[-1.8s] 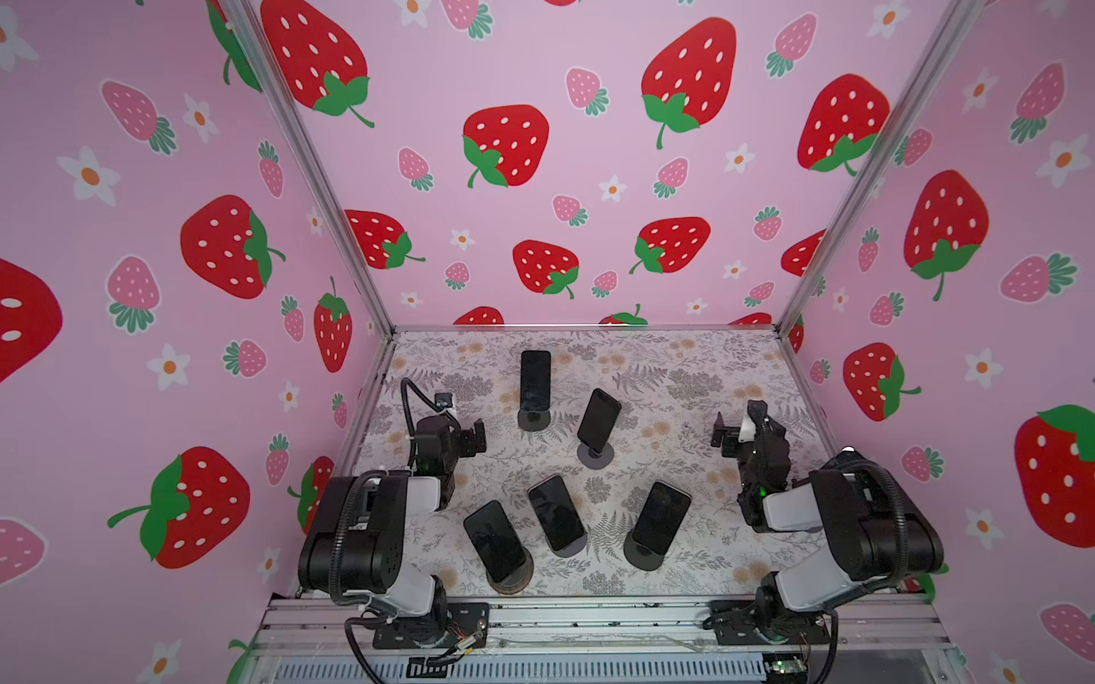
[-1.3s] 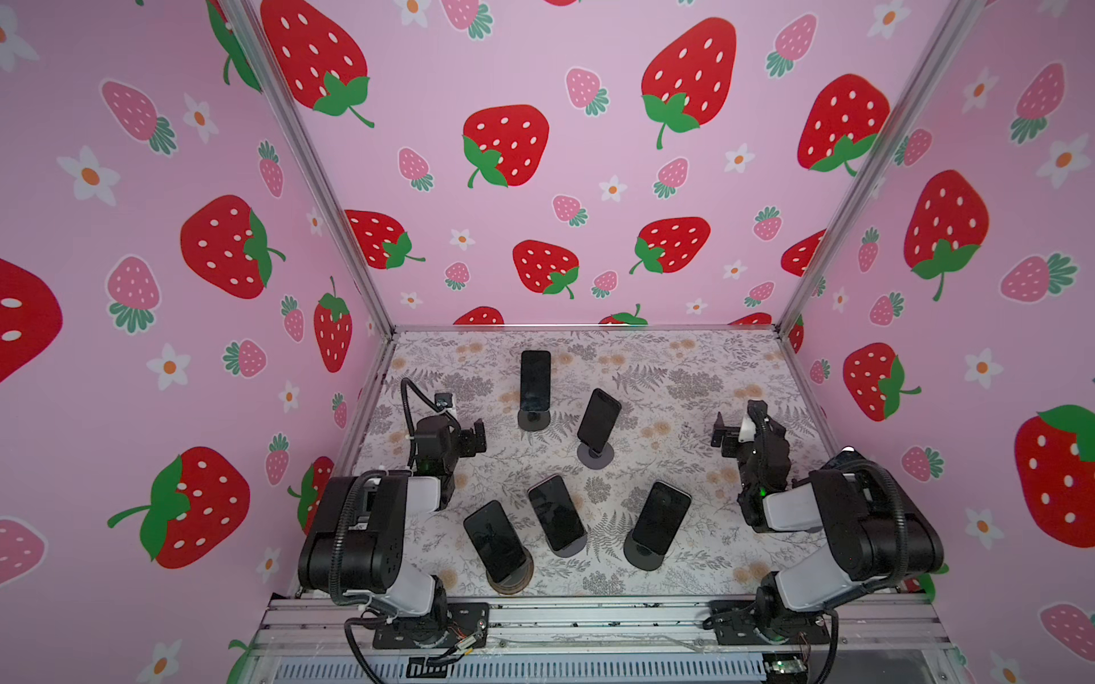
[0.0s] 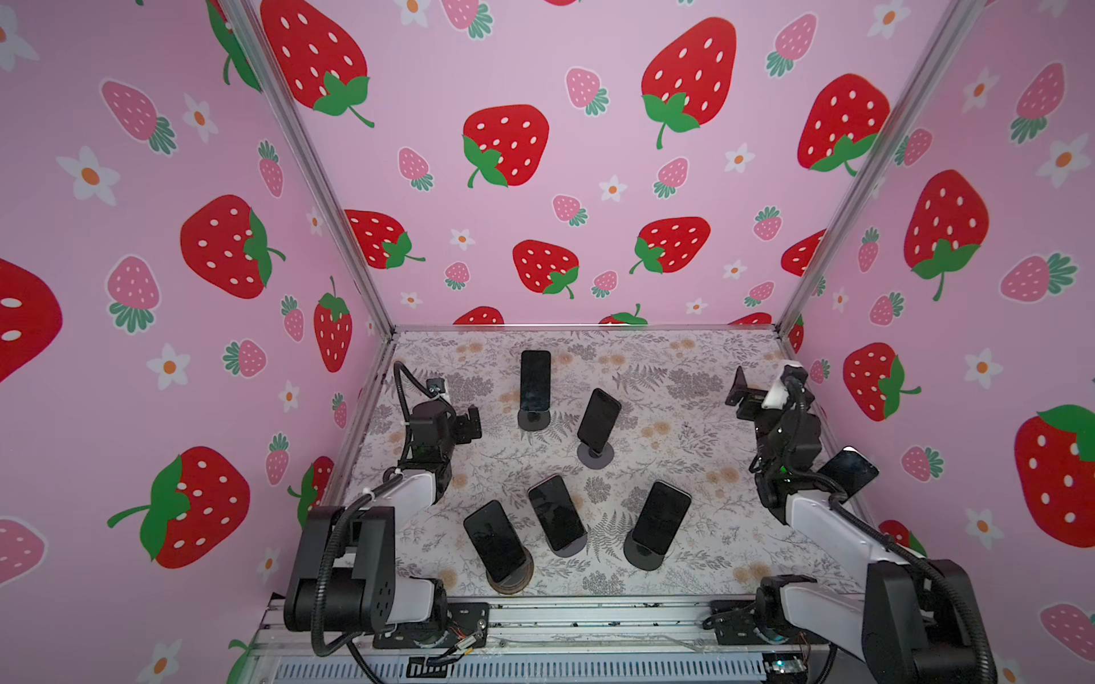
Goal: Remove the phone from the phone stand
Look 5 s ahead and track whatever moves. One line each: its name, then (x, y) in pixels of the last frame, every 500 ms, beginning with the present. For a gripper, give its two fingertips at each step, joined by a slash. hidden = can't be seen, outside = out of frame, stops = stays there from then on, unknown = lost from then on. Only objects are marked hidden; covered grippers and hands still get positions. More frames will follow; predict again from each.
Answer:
robot's left gripper: (431, 411)/(472, 407) (419, 385)/(462, 369) (410, 408)/(454, 390) (420, 414)/(463, 398) (420, 417)/(462, 402) stops
robot's right gripper: (740, 367)/(788, 375) (726, 349)/(759, 369) (649, 350)/(685, 351) (559, 395)/(599, 374) (523, 464)/(560, 432) (525, 499)/(562, 467) (525, 507)/(563, 478) (529, 507)/(566, 481) (532, 504)/(564, 482) (532, 501)/(563, 479) (531, 504)/(572, 479)

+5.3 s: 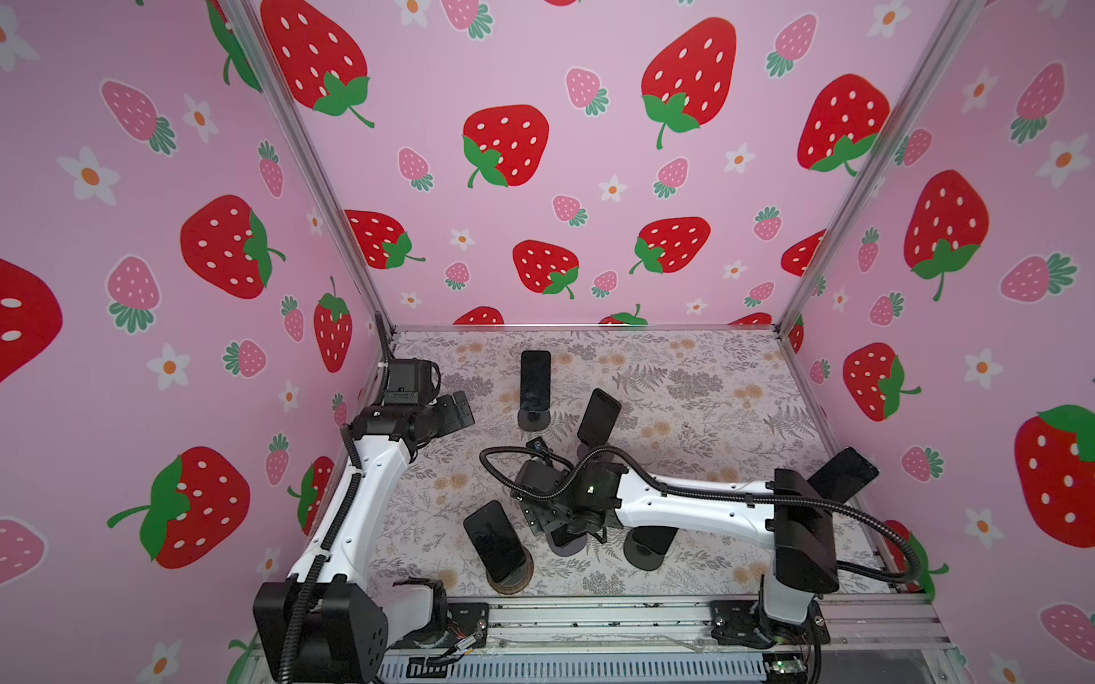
black smartphone: (554, 510) (567, 483) (579, 457) (592, 431) (669, 390) (698, 409) (688, 436) (683, 438) stops
robot's left gripper: (425, 424)/(467, 408) (425, 424)/(466, 408) (425, 426)/(466, 408) (441, 416)/(480, 396) (453, 407)/(493, 391) (449, 415)/(493, 403) (443, 414)/(488, 405) (440, 414)/(486, 404) (441, 413)/(486, 405) (437, 413)/(483, 405) (439, 422)/(484, 414)
robot's right gripper: (531, 509)/(570, 487) (538, 507)/(570, 489) (541, 499)/(573, 479) (572, 415)/(606, 403) (653, 376)/(686, 374) (682, 393)/(714, 395) (672, 421)/(701, 423) (665, 426)/(693, 428) (662, 427)/(690, 430) (664, 419)/(695, 422) (661, 359)/(695, 361)

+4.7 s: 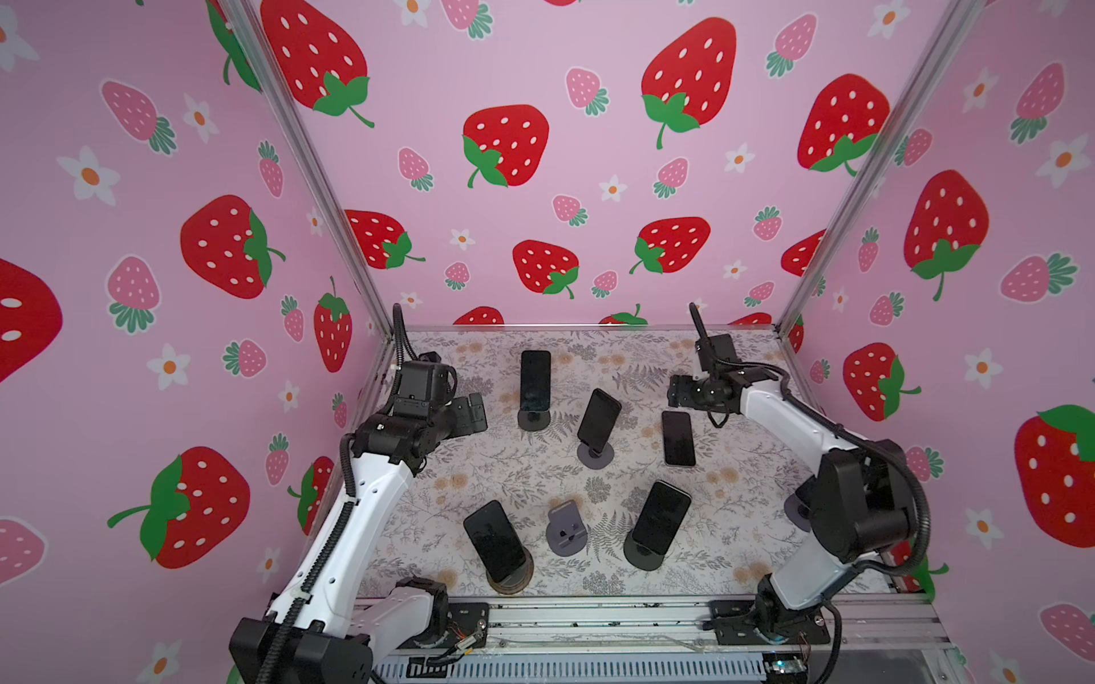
robot's left gripper: (435, 415)/(481, 406) (435, 422)/(480, 412) (413, 433)/(453, 410) (411, 437)/(450, 412) stops
robot's right gripper: (669, 393)/(701, 398) (628, 355)/(662, 352) (543, 405)/(577, 387) (483, 472)/(512, 436) (456, 518)/(481, 469) (455, 523)/(484, 478) (459, 539)/(494, 496) (469, 537)/(503, 500) stops

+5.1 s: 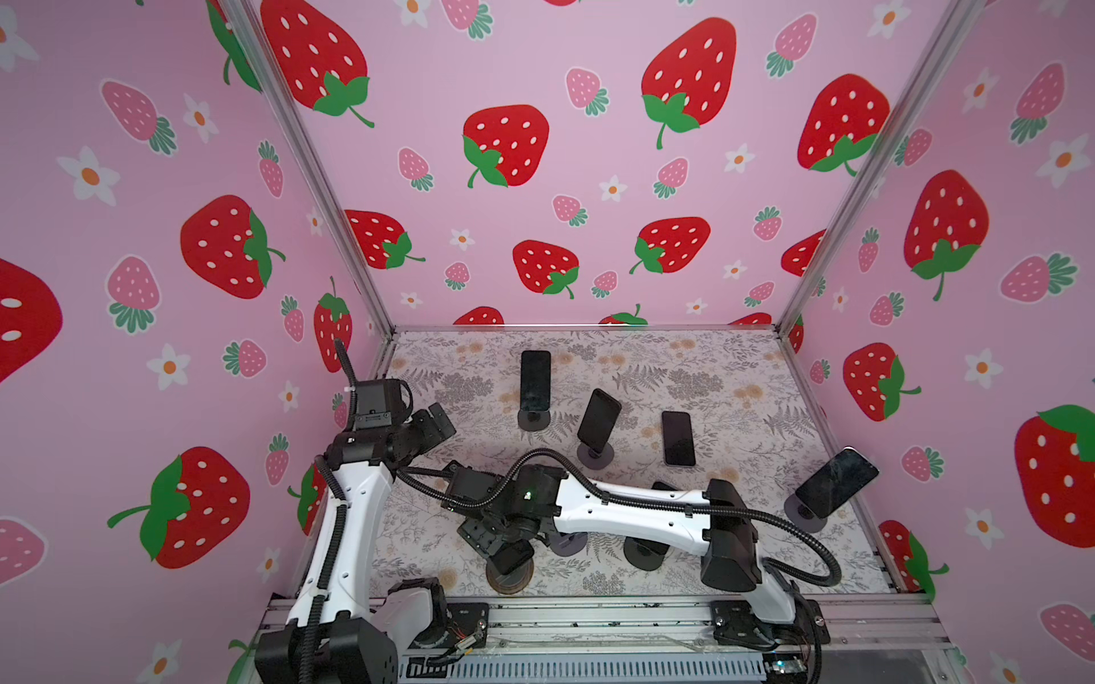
black smartphone: (496, 537) (496, 536) (496, 536) (496, 537) (496, 537) (496, 537) (496, 537) (496, 537) (495, 537) (495, 532) (516, 500)

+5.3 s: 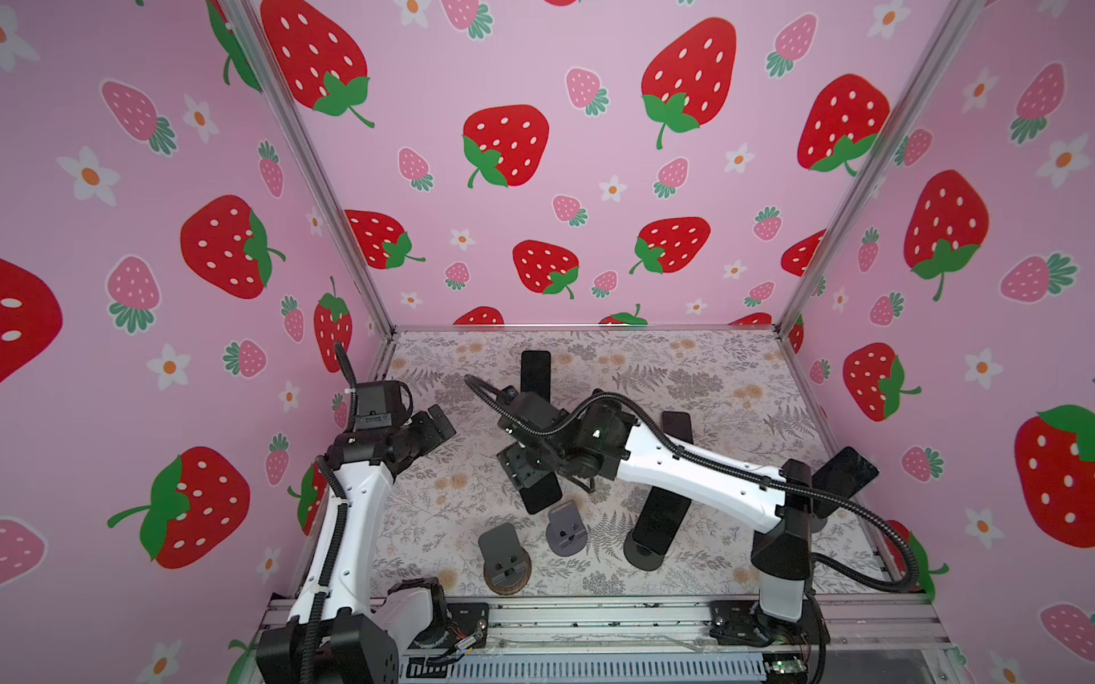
black smartphone: (530, 479) (602, 402) (678, 370) (718, 408) (724, 435) (724, 444) (721, 450) stops
robot's left gripper: (411, 448)/(449, 422) (422, 444)/(455, 415) (430, 440)/(463, 412) (436, 426)/(469, 399) (442, 426)/(474, 400) (444, 427)/(476, 401) (446, 429)/(478, 403) (448, 436)/(479, 410) (447, 435)/(479, 409) (479, 421)/(513, 402) (535, 381)/(568, 381)
robot's right gripper: (505, 463)/(535, 442) (560, 385)/(591, 375) (673, 337)/(705, 339) (707, 389)/(738, 395) (713, 409)/(742, 417) (711, 421)/(739, 429) (711, 427)/(737, 434) (709, 427)/(732, 434) (708, 413)/(736, 421) (673, 364)/(708, 370) (659, 368)/(689, 372)

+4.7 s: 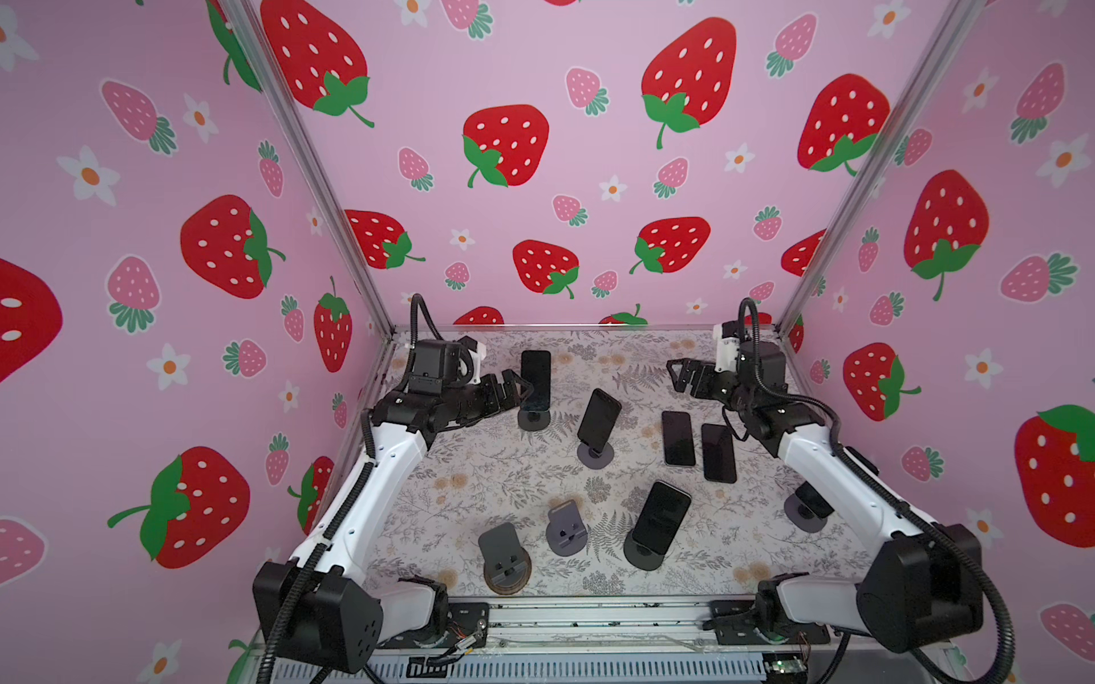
robot's left gripper: (500, 400)/(532, 388) (555, 384)/(591, 394) (581, 385)/(614, 411) (602, 374)/(630, 404) (604, 375)/(632, 400) (603, 380)/(629, 403) (599, 388)/(625, 411) (598, 396)/(623, 418) (595, 401)/(619, 421) (594, 404)/(616, 421) (582, 386)/(608, 402)

